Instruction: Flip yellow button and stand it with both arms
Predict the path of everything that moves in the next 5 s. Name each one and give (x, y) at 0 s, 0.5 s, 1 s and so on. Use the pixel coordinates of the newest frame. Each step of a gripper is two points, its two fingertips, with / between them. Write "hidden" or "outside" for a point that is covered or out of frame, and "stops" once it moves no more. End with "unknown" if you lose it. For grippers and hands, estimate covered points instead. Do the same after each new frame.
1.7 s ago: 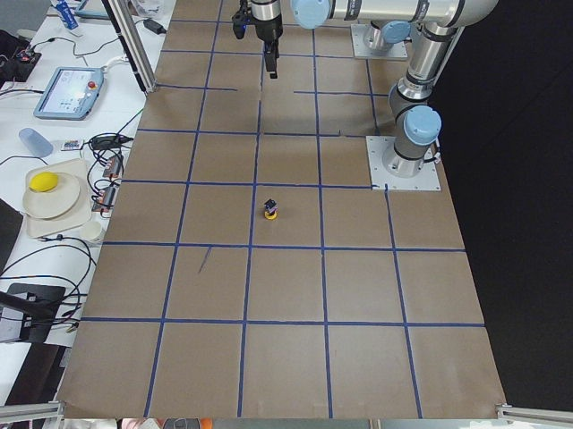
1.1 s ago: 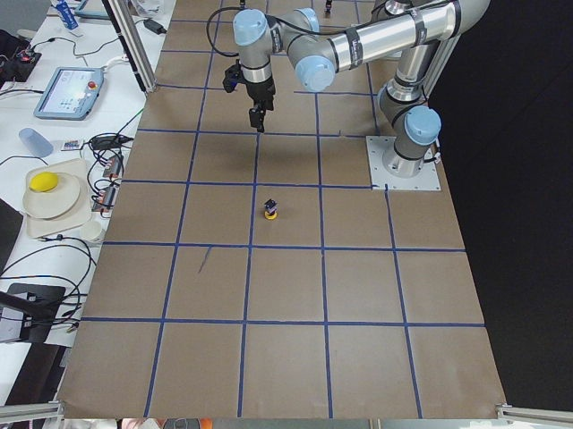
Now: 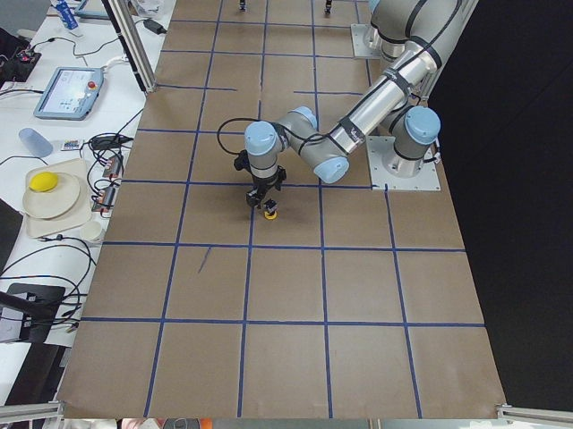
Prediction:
yellow push button with black body: (270, 209) (270, 209) (270, 209) (268, 200) (265, 186) hidden hidden (278, 17) (279, 14) (280, 9) (282, 3)
black two-finger gripper: (254, 206)/(278, 189) (259, 207)/(276, 195) (264, 208)/(274, 201) (265, 200)/(271, 196) (262, 169)/(268, 166) (264, 111)/(268, 108) (268, 62)/(270, 59) (276, 33)/(277, 29) (280, 18)/(280, 13) (281, 13)/(281, 9) (283, 8)/(283, 4)

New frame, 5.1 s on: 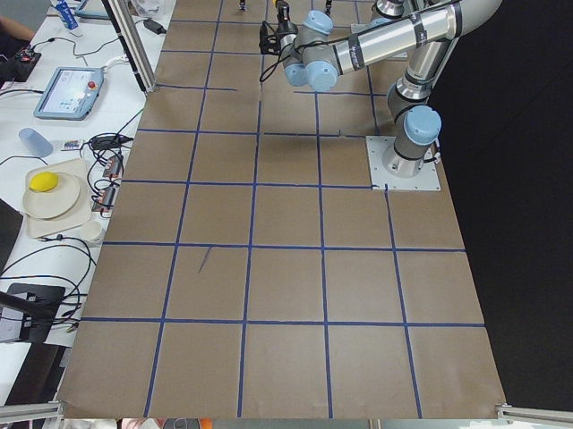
black two-finger gripper: (283, 6)/(283, 3) (283, 4)/(283, 1) (283, 4)/(283, 0) (282, 4)/(282, 0) (282, 4)/(282, 0) (280, 7)/(280, 0) (277, 15)/(277, 3) (274, 54)/(275, 41) (270, 83)/(272, 68) (265, 84)/(268, 70) (261, 81)/(265, 67)

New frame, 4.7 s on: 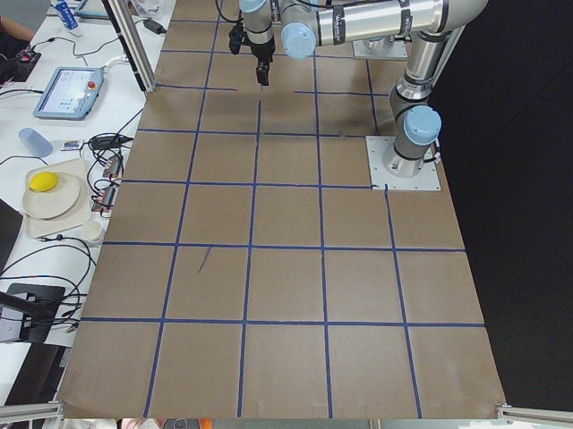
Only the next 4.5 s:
black two-finger gripper: (263, 85)/(267, 71) (260, 79)/(264, 64) (257, 72)/(261, 58) (256, 70)/(259, 56) (256, 68)/(259, 55) (256, 67)/(259, 54) (256, 65)/(258, 51) (256, 63)/(258, 50) (256, 63)/(257, 49) (262, 63)/(263, 49)

